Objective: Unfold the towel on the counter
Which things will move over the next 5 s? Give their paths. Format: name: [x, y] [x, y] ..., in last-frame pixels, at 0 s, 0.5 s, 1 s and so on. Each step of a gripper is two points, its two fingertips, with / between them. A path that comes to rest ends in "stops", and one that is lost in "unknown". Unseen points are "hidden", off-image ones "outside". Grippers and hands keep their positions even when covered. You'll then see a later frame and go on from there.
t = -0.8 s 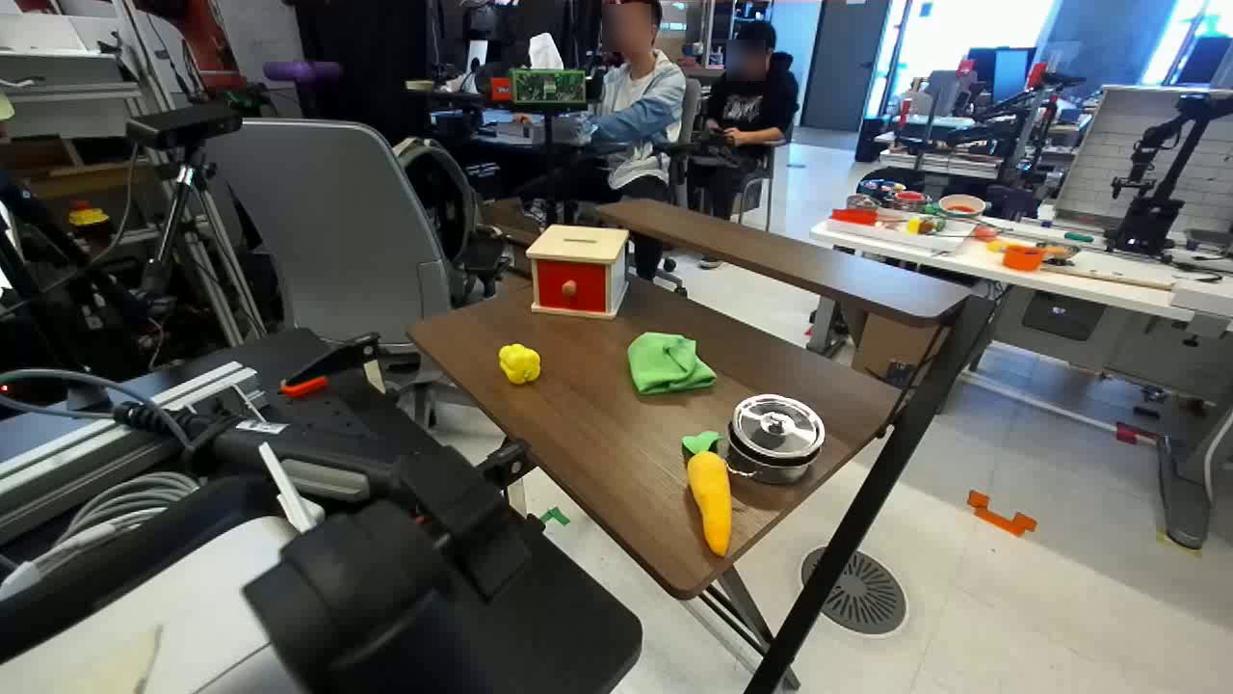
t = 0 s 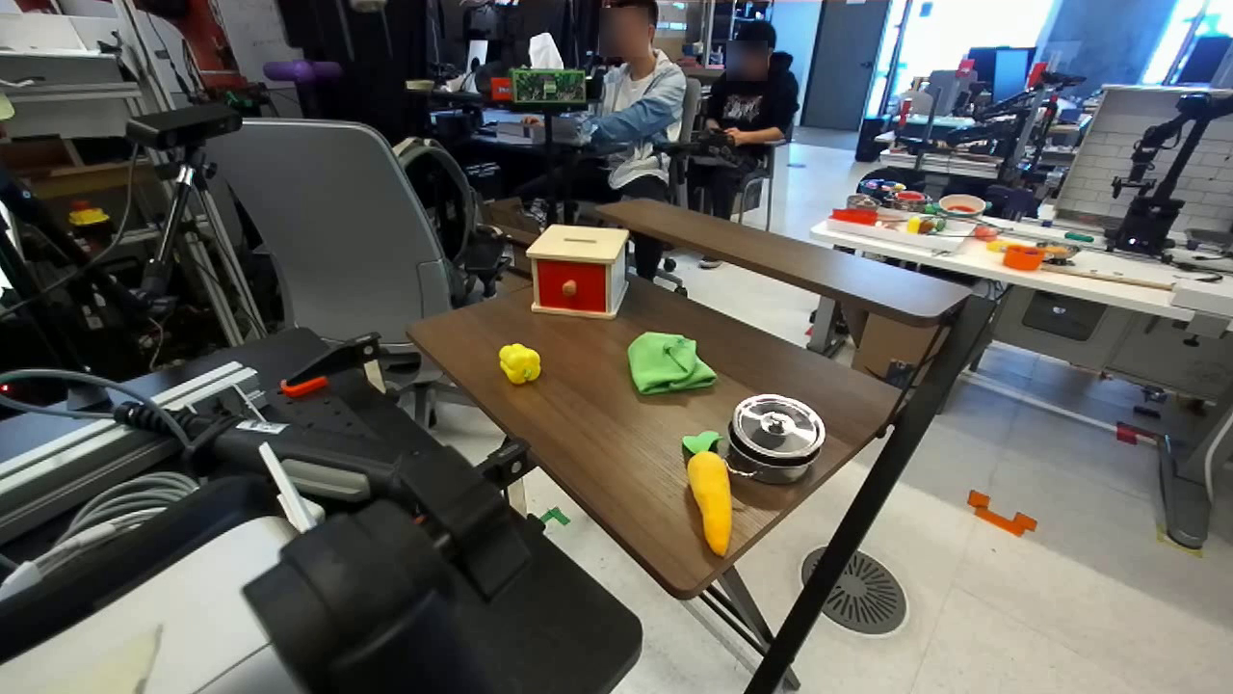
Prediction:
gripper: [373, 55]/[312, 43] [525, 171]/[473, 143] [653, 220]/[612, 187] [679, 237]/[638, 205] [661, 255]/[616, 226] [654, 314]/[610, 285] [687, 333]/[642, 305] [690, 342]/[645, 316] [696, 353]/[652, 328] [701, 365]/[658, 339] [699, 367]/[668, 349]

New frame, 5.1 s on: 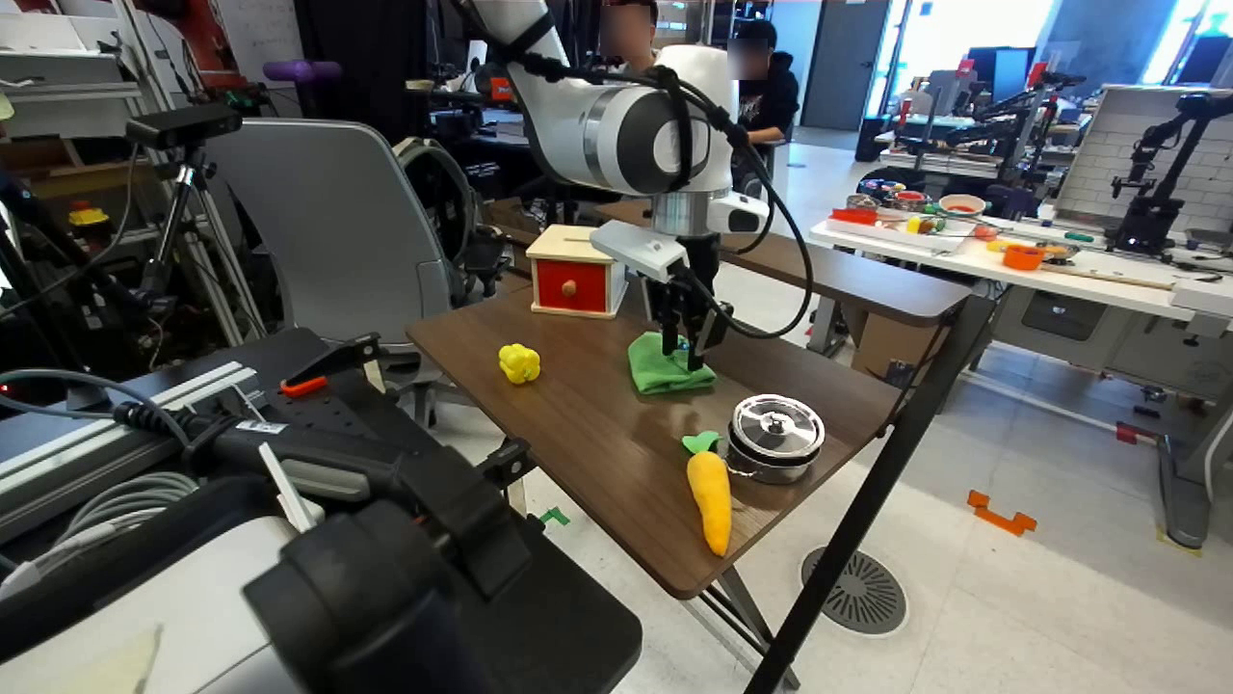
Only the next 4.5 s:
green towel: [669, 362] [669, 362] [669, 362] [672, 361] [655, 355] [636, 355] [616, 359] [601, 362] stops
yellow toy pepper: [518, 362] [518, 362] [518, 362] [518, 362] [518, 362] [498, 383] [464, 416] [464, 462] [599, 552] [707, 625]
gripper: [696, 368]/[671, 353] [685, 368]/[684, 368] [693, 365]/[692, 365] [691, 325]/[690, 325] [621, 292]/[621, 292] [558, 313]/[557, 313] [523, 352]/[522, 352] [508, 389]/[490, 380] [543, 376]/[495, 354] [609, 303]/[555, 280]

